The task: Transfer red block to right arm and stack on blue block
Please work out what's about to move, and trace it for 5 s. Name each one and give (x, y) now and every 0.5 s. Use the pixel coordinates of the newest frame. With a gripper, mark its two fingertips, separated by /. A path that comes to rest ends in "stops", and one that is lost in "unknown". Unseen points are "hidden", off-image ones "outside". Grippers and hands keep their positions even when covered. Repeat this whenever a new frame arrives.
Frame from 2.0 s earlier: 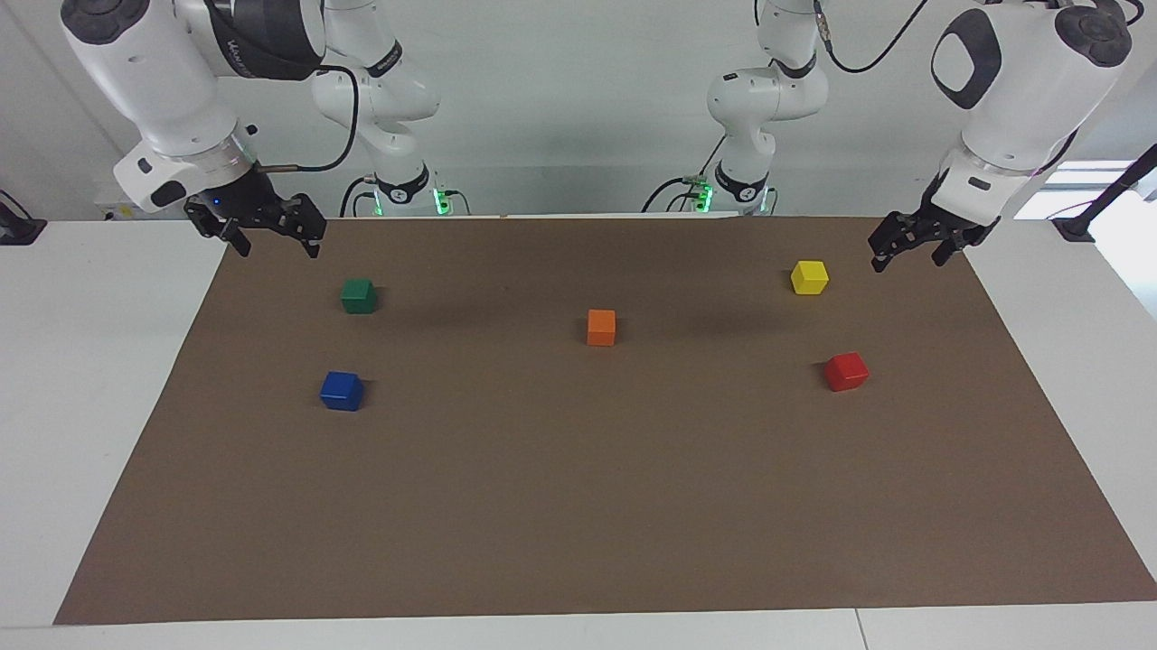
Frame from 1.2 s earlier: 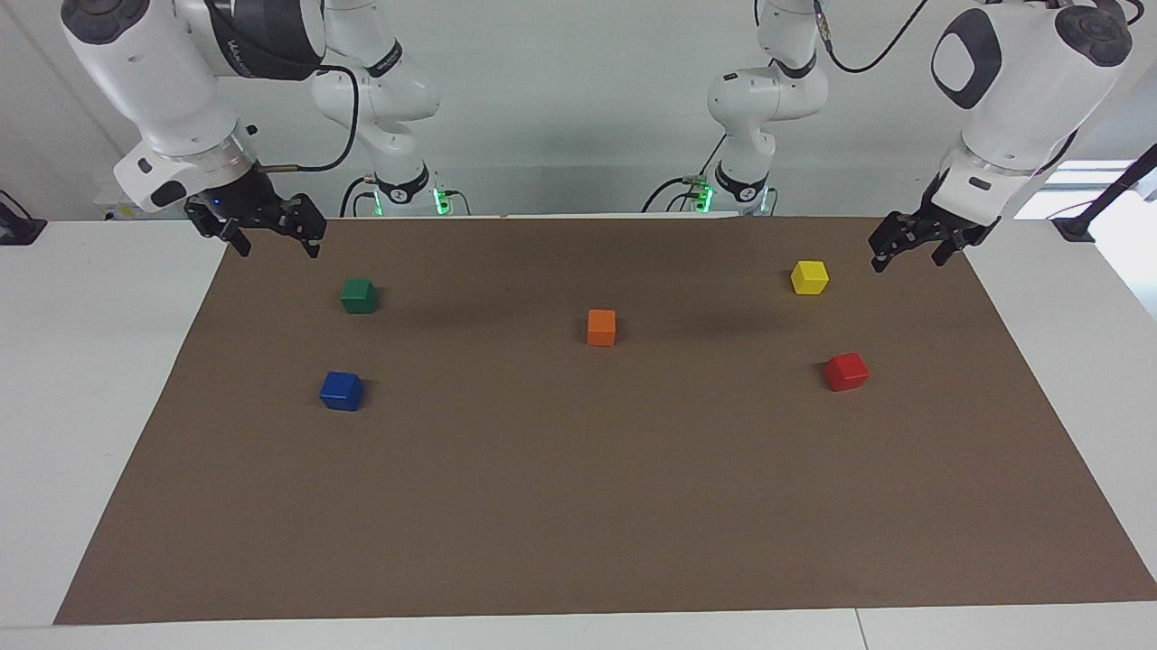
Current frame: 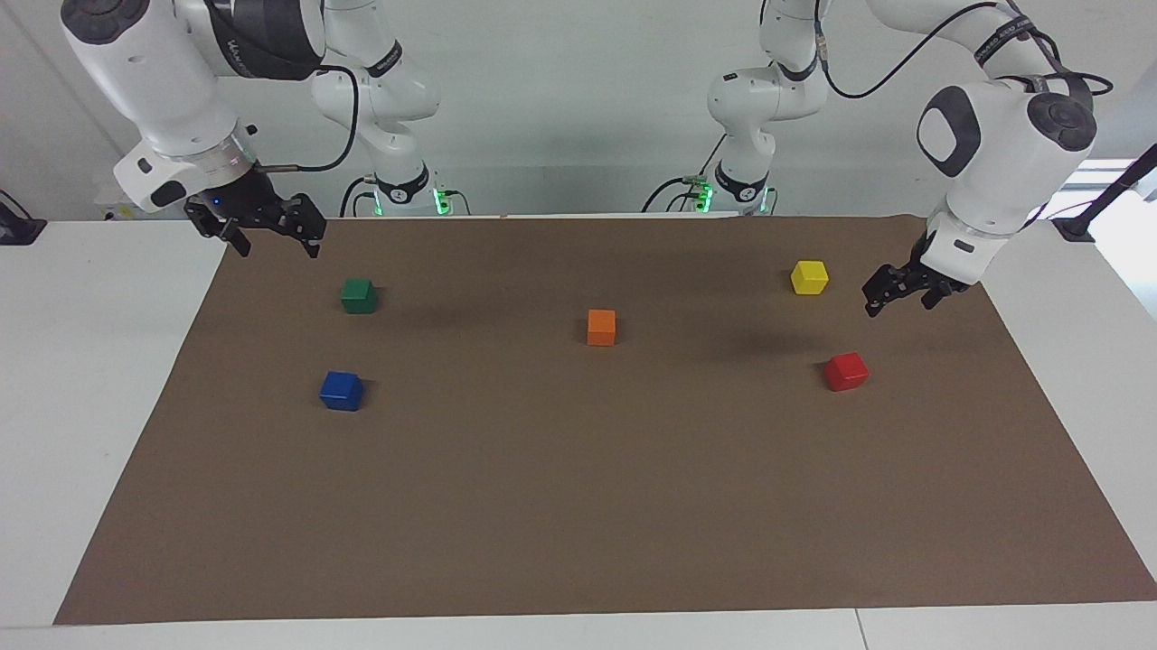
red block: (846, 372) (846, 372) (846, 372) (846, 372) (846, 371) (841, 360) (799, 326) (736, 290) (651, 289) (600, 292) (589, 285)
robot's left gripper: (873, 312)/(925, 305) (855, 339)/(905, 331) (838, 359)/(885, 352) (829, 370)/(873, 363) (828, 379)/(858, 374) (826, 371)/(846, 360) (789, 336)/(794, 317) (730, 303)/(726, 282) (644, 311)/(634, 285) (602, 315)/(587, 288) (590, 309)/(576, 281)
robot's right gripper: (248, 250)/(312, 252) (248, 250)/(312, 252) (248, 250)/(312, 252) (247, 255)/(312, 254) (312, 281)/(366, 263) (402, 303)/(427, 266) (467, 293)/(462, 253) (495, 311)/(473, 279) (525, 299)/(492, 268) (572, 288)/(539, 259) (583, 302)/(555, 273)

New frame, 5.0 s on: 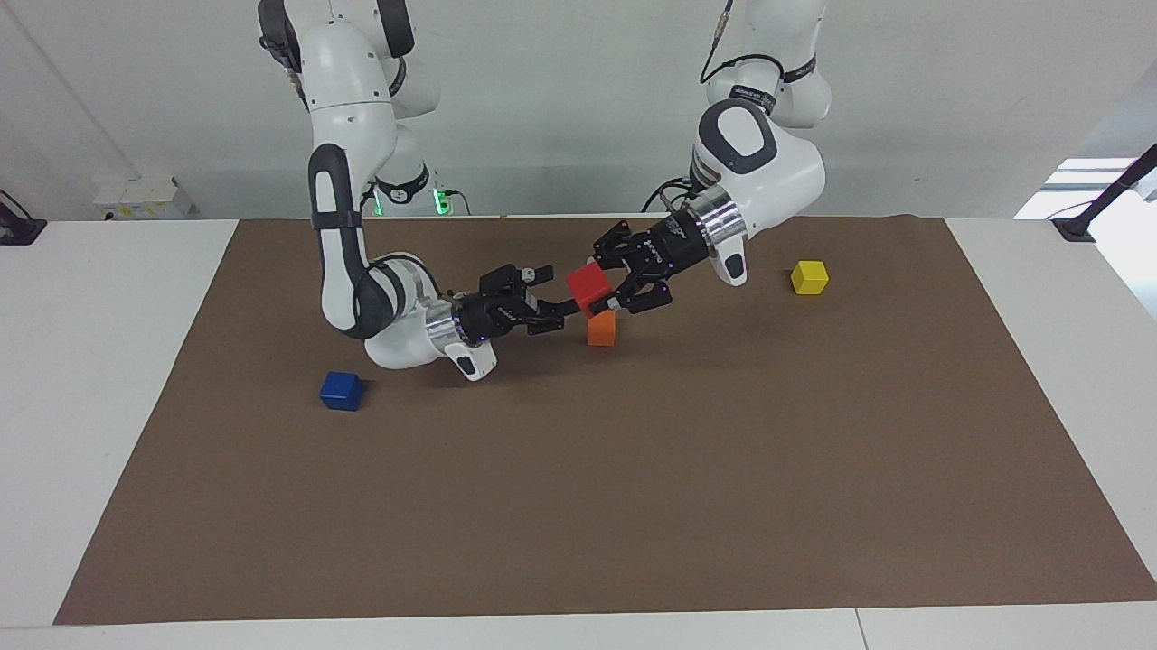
red block: (589, 285) (574, 284) (574, 288) (575, 292) (578, 302) (565, 314) (508, 329) (419, 343) (337, 356) (311, 372) (318, 379)
robot's left gripper: (591, 309)/(576, 281) (572, 304)/(559, 277) (574, 307)/(561, 281) (576, 309)/(563, 283) (596, 312)/(572, 270) (676, 322)/(651, 278) (768, 317)/(758, 281) (814, 312)/(840, 291) (853, 286)/(897, 274) (865, 269)/(913, 258) (878, 262)/(927, 251)
robot's right gripper: (582, 302)/(554, 273) (591, 308)/(567, 278) (595, 307)/(578, 284) (595, 305)/(581, 287) (594, 317)/(582, 299) (590, 330)/(579, 311) (530, 350)/(533, 331) (410, 360)/(429, 347) (321, 363)/(353, 361) (293, 387)/(327, 388) (305, 390)/(337, 390)

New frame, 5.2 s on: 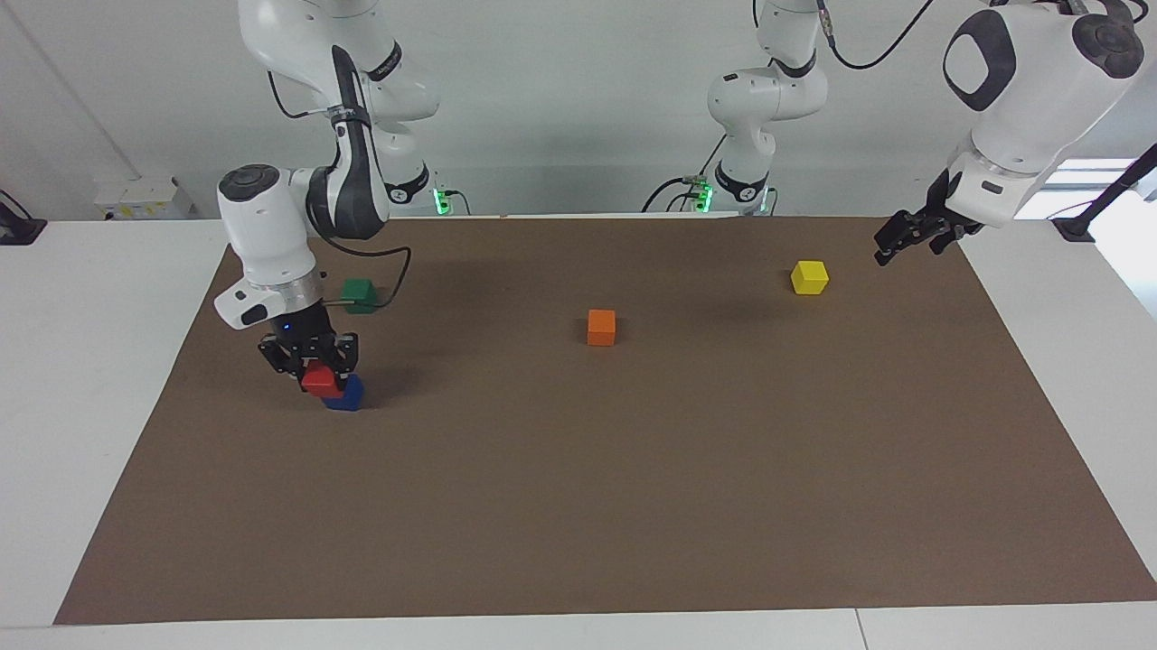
robot's right gripper: (308, 388)/(340, 388) (315, 380)/(345, 380) (311, 380)/(341, 381) (311, 383)/(341, 384) (312, 384)/(343, 385) (312, 386)/(343, 387) (312, 386)/(343, 387) (303, 382)/(355, 382) (282, 348)/(337, 351) (259, 286)/(320, 288) (259, 270)/(321, 272)

